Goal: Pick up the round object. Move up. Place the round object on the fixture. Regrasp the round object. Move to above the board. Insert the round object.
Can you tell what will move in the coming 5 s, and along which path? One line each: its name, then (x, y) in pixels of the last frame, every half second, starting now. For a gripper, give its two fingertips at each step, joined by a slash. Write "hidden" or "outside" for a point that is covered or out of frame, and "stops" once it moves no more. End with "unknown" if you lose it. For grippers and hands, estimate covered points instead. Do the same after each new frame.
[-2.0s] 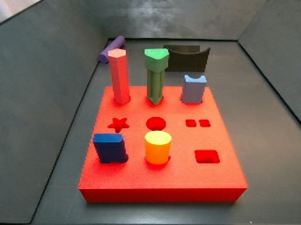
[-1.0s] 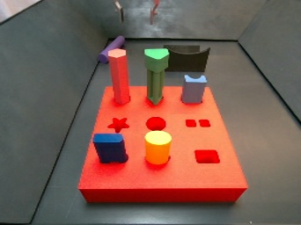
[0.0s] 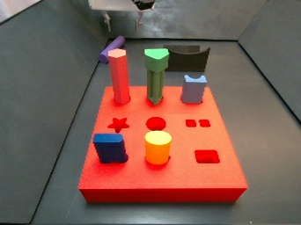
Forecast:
purple cylinder: (111, 49) (111, 49) (111, 49) (111, 49) (117, 49) (119, 49) (120, 49) (119, 45) (118, 37) (118, 29) (116, 20)
gripper: (137, 33)/(113, 32) (140, 36)/(117, 35) (130, 44)/(108, 43) (136, 47)/(114, 45) (135, 50)/(113, 48) (129, 50)/(119, 49) (130, 48)/(120, 47) (130, 45)/(120, 44) (130, 36)/(119, 36) (130, 29)/(120, 29) (130, 21)/(119, 20)

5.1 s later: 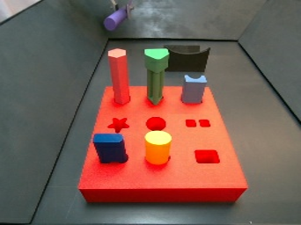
purple cylinder: (116, 18) (115, 10) (113, 2) hidden hidden hidden hidden (169, 0) (179, 0) (186, 0) (189, 14)
gripper: (130, 19)/(119, 19) (129, 8)/(117, 8) outside outside outside outside outside (178, 2)/(165, 2) (188, 2)/(174, 2) (194, 4)/(181, 4) (192, 26)/(179, 26)

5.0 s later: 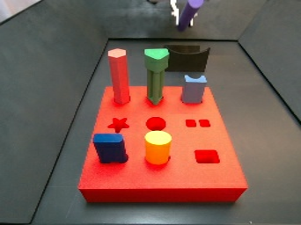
purple cylinder: (189, 14) (187, 33) (187, 45) (186, 48) stops
gripper: (192, 26)/(179, 26) (191, 47)/(179, 47) (196, 55)/(174, 55) (201, 42)/(174, 41) (205, 22)/(176, 21) (216, 4)/(183, 1) outside outside outside outside outside

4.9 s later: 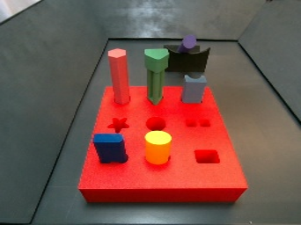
purple cylinder: (186, 48) (186, 48) (186, 48) (186, 48) (191, 45) (204, 21) (209, 3) hidden hidden (147, 1) (146, 2)
gripper: outside outside (210, 16)/(177, 15) (206, 39)/(176, 40) (200, 45)/(186, 46) (214, 20)/(199, 21) outside outside outside outside outside

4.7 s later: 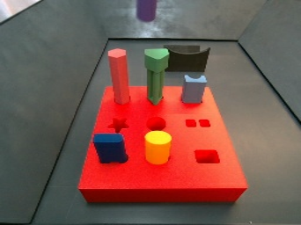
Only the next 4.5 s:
purple cylinder: (147, 1) (145, 3) (143, 6) (151, 26) (159, 55) (158, 82) (161, 86) (163, 88) (160, 88) (158, 88)
gripper: outside outside outside outside (177, 38)/(148, 36) (173, 66)/(147, 64) (173, 71)/(147, 70) (179, 74)/(152, 72) (175, 71)/(148, 69) (180, 70)/(153, 69)

